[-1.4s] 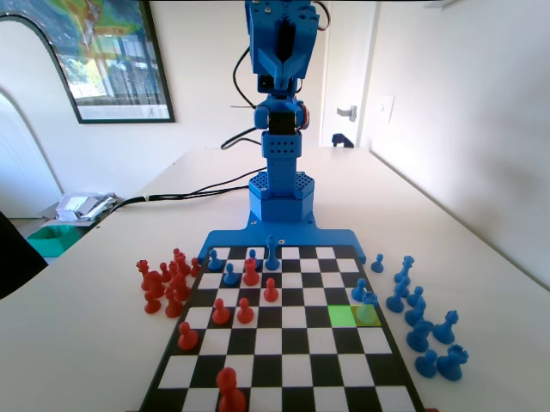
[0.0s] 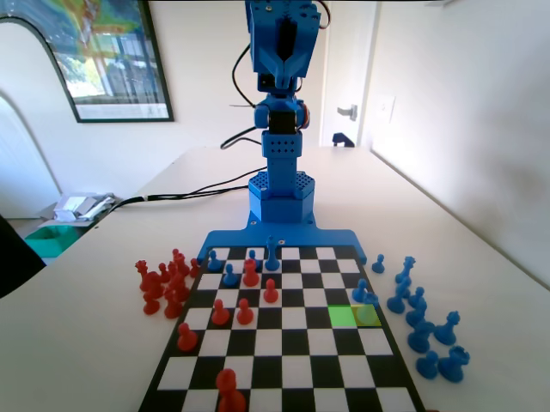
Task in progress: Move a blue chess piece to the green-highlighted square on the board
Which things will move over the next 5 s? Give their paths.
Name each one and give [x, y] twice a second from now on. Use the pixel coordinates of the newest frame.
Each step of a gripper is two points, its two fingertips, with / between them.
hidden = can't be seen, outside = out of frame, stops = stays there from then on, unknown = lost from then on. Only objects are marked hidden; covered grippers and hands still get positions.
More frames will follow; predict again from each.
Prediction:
gripper: [275, 107]/[275, 107] [281, 94]/[281, 94] [298, 101]/[298, 101] [317, 228]/[331, 228] [349, 312]/[369, 312] [348, 322]/[365, 322] [365, 321]/[383, 320] [364, 318]/[380, 318] [360, 322]/[376, 321] [361, 322]/[366, 322] [349, 324]/[354, 324]

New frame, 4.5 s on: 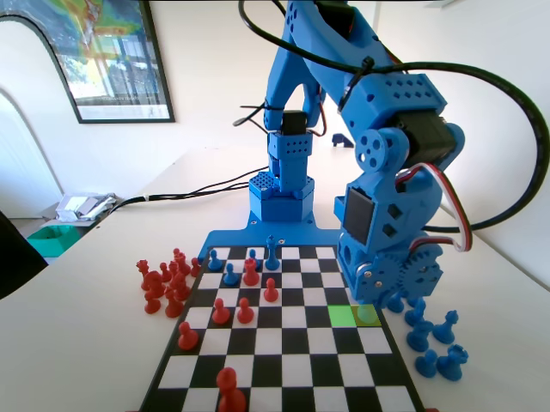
blue chess rook: [368, 308] [357, 309] [349, 309] [344, 308] stops
gripper: [361, 322]/[366, 322] [349, 324]/[354, 324] [335, 322]/[341, 322] [337, 326]/[352, 326] [341, 323]/[346, 323] [333, 235]/[333, 235] [291, 105]/[291, 105] [276, 122]/[276, 122] [274, 105]/[274, 105] stops

